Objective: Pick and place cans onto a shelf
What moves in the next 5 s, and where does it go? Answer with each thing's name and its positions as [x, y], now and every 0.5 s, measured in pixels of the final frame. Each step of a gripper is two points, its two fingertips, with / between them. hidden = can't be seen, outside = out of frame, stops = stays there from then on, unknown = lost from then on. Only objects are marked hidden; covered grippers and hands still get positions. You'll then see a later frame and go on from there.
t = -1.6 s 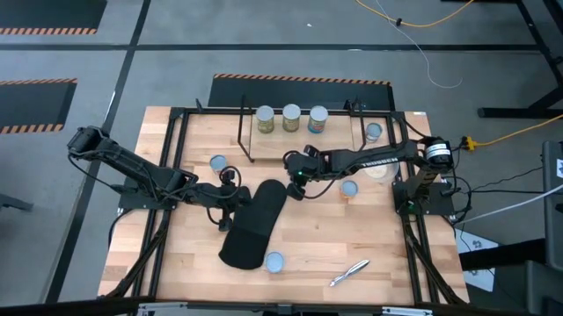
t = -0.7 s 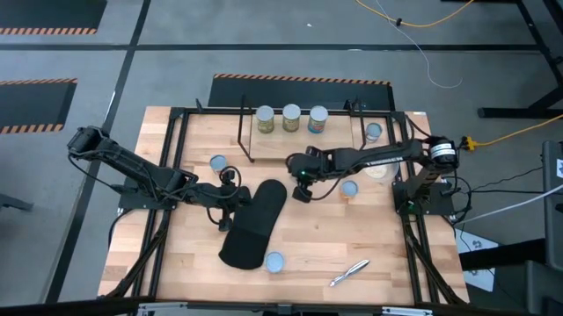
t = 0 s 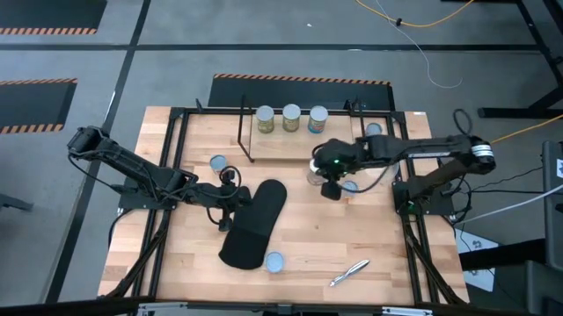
brown-labelled can with silver lid: [317, 173] [327, 156] [337, 139] [340, 130] [338, 128] [340, 126] stops
robot's right gripper: [317, 174]/[317, 173] [334, 156]/[334, 156] [342, 139]/[342, 139] [341, 134]/[341, 134] [339, 130]/[339, 130] [339, 128]/[339, 128] stops

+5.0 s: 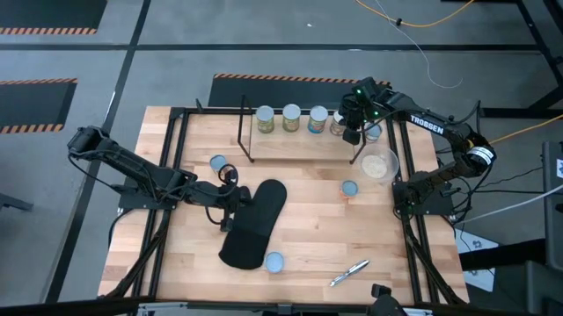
robot's left gripper: [255, 204]/[255, 204] [255, 202]/[255, 206] [256, 201]/[256, 207] [256, 201]/[256, 207] [256, 201]/[256, 207] [256, 201]/[256, 207] [256, 190]/[257, 196] [255, 169]/[257, 175] [220, 172]/[222, 178] [213, 170]/[213, 175] [213, 167]/[214, 172]
robot's right gripper: [339, 125]/[339, 124] [339, 127]/[340, 122] [339, 127]/[340, 122] [342, 121]/[344, 116] [345, 136]/[346, 130] [339, 169]/[338, 162] [333, 192]/[331, 186] [332, 198]/[331, 192] stops

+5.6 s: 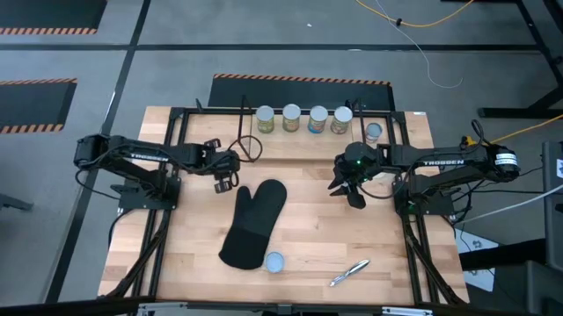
robot's left gripper: [228, 164]/[229, 169] [224, 163]/[227, 168] [222, 165]/[224, 169] [222, 167]/[225, 171] [221, 169]/[223, 173] [224, 176]/[225, 176] [226, 176]/[229, 179] [232, 179]/[236, 182] [242, 182]/[245, 185] [223, 176]/[226, 180] [216, 174]/[220, 180]

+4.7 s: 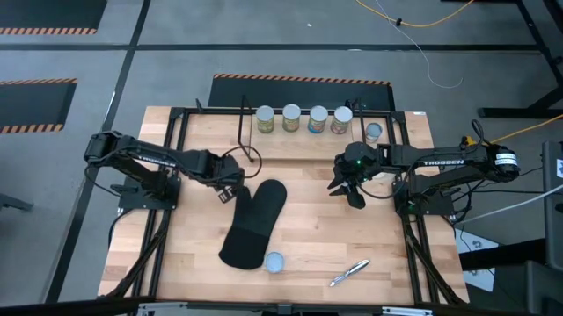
robot's left gripper: [221, 175]/[224, 179] [213, 173]/[218, 179] [214, 175]/[220, 180] [211, 172]/[217, 177] [213, 169]/[217, 173] [217, 171]/[217, 171] [225, 181]/[225, 181] [228, 165]/[230, 169] [224, 155]/[230, 161] stops

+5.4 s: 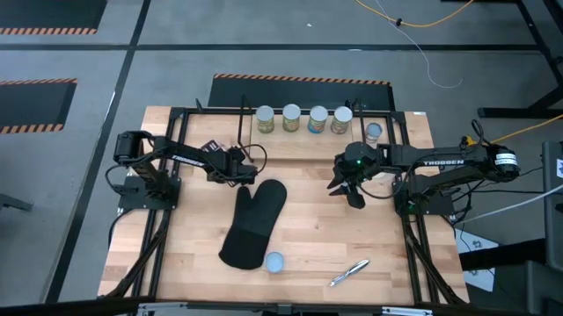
red-and-white can with bluish lid: [213, 151] [212, 151] [220, 151] [228, 152] [228, 152] [229, 152] [229, 152] [229, 152] [229, 152] [229, 152] hidden
robot's left gripper: [220, 155]/[225, 160] [222, 156]/[223, 158] [222, 160]/[222, 160] [223, 174]/[223, 174] [223, 177]/[225, 180] [220, 169]/[226, 175] [225, 161]/[232, 167] [223, 158]/[230, 162] [219, 156]/[226, 160] [217, 153]/[224, 157] [213, 152]/[219, 156]

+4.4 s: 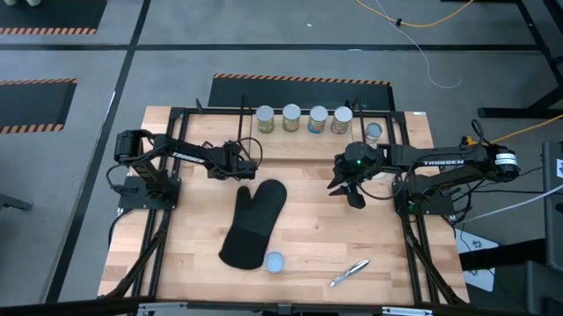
red-and-white can with bluish lid: [229, 152] hidden hidden hidden hidden [246, 190] [251, 205] [244, 214] [248, 210] [251, 208] [253, 207]
robot's left gripper: [219, 153]/[226, 158] [213, 152]/[220, 157] [211, 155]/[215, 157] [213, 154]/[213, 154] [217, 165]/[217, 165] [233, 182]/[233, 182] [240, 205]/[240, 205] [232, 217]/[233, 217] [239, 215]/[239, 215] [243, 209]/[243, 209] [245, 210]/[248, 211]

